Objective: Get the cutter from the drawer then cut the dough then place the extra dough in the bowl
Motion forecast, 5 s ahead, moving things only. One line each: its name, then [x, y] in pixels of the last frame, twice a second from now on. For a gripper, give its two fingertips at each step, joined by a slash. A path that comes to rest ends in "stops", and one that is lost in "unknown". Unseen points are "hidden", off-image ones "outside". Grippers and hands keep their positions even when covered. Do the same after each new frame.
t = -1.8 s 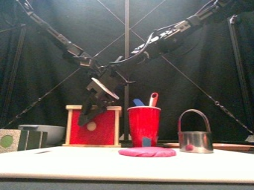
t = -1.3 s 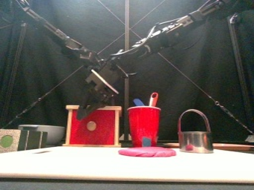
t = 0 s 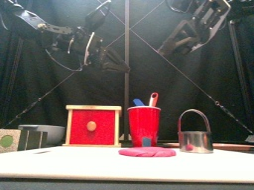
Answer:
metal round cutter with handle: [195, 136] [195, 136] [195, 136] [189, 133] [175, 128] [160, 123] [150, 123] [148, 127] [144, 124] [145, 126] [147, 130]
robot's left gripper: [125, 67]/[127, 65] [120, 55]/[122, 51] [118, 58]/[120, 54] [115, 63]/[117, 59] [114, 66]/[116, 63] [110, 71]/[112, 68] [108, 75]/[109, 72] [107, 76]/[108, 73] stops
robot's right gripper: [163, 47]/[162, 49] [190, 68]/[187, 78] [193, 88]/[188, 100] [194, 103]/[187, 111] [186, 105]/[184, 108] [159, 89]/[157, 93] [144, 93]/[144, 97] [145, 98]/[145, 102] [138, 90]/[138, 95] [141, 93]/[141, 97] [143, 99]/[143, 103]

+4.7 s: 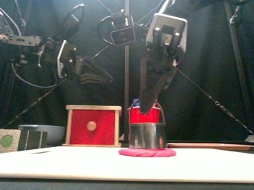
robot's left gripper: [106, 77]/[108, 75] [106, 78]/[108, 76] [105, 80]/[106, 77] [116, 61]/[116, 56] [128, 54]/[124, 38] [127, 70]/[126, 54] [123, 77]/[121, 63] [120, 82]/[117, 70] [118, 99]/[114, 91] [124, 103]/[120, 95] [126, 105]/[123, 99]
robot's right gripper: [143, 97]/[143, 101] [143, 100]/[144, 104] [145, 92]/[144, 101] [158, 57]/[153, 75] [165, 63]/[158, 80] [159, 75]/[156, 88] [170, 81]/[162, 97] [168, 87]/[162, 100] [169, 85]/[164, 100] [171, 91]/[165, 104] [163, 91]/[159, 104]

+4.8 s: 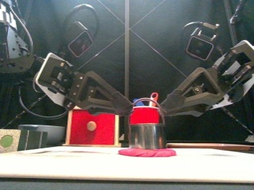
metal round cutter with handle: [147, 130] [147, 130] [147, 129] [146, 131] [146, 132] [146, 133] [147, 134] stops
robot's left gripper: [124, 103]/[121, 96] [128, 110]/[125, 105] [128, 111]/[126, 106] [125, 116]/[122, 113] [123, 120]/[120, 119] [121, 129]/[118, 128] [122, 132]/[119, 131] [120, 138]/[117, 137] [118, 142]/[115, 142] stops
robot's right gripper: [167, 93]/[162, 105] [160, 95]/[156, 107] [159, 104]/[157, 111] [158, 108]/[156, 113] [161, 118]/[159, 122] [167, 130]/[165, 134] [171, 135]/[169, 139] [167, 134]/[165, 138] [164, 136]/[162, 139] [164, 138]/[163, 141] [163, 139]/[161, 142]

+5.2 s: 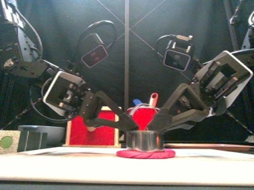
metal round cutter with handle: [145, 135] [145, 135] [145, 136] [146, 136] [147, 135] [147, 134] [143, 134] [138, 133] [133, 132] stops
flat pink dough: [146, 154] [146, 154] [146, 154] [146, 154] [148, 154] [148, 153] [144, 153] [138, 152] [132, 151] [132, 150] [131, 152]
robot's left gripper: [118, 141]/[113, 142] [118, 142]/[113, 142] [117, 144]/[112, 145] [117, 146]/[112, 147] [118, 146]/[113, 148] [118, 135]/[112, 134] [117, 127]/[106, 126] [118, 117]/[106, 116] [127, 108]/[119, 108] [131, 93]/[125, 92] [130, 87]/[125, 85]
robot's right gripper: [164, 141]/[162, 143] [164, 141]/[162, 143] [166, 143]/[163, 145] [169, 147]/[166, 149] [168, 148]/[166, 150] [166, 141]/[163, 143] [154, 125]/[150, 132] [144, 115]/[141, 126] [146, 114]/[141, 125] [144, 105]/[138, 117] [145, 107]/[140, 118]

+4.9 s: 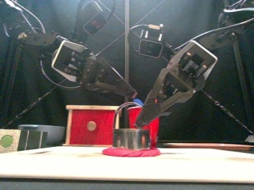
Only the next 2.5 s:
robot's left gripper: [130, 89]/[125, 87] [116, 98]/[108, 96] [106, 114]/[99, 115] [106, 127]/[99, 130] [105, 132]/[99, 135] [105, 133]/[98, 136]
robot's right gripper: [146, 107]/[140, 119] [142, 104]/[137, 116] [136, 94]/[133, 109] [133, 92]/[130, 107] [131, 95]/[128, 109] [129, 101]/[128, 107]

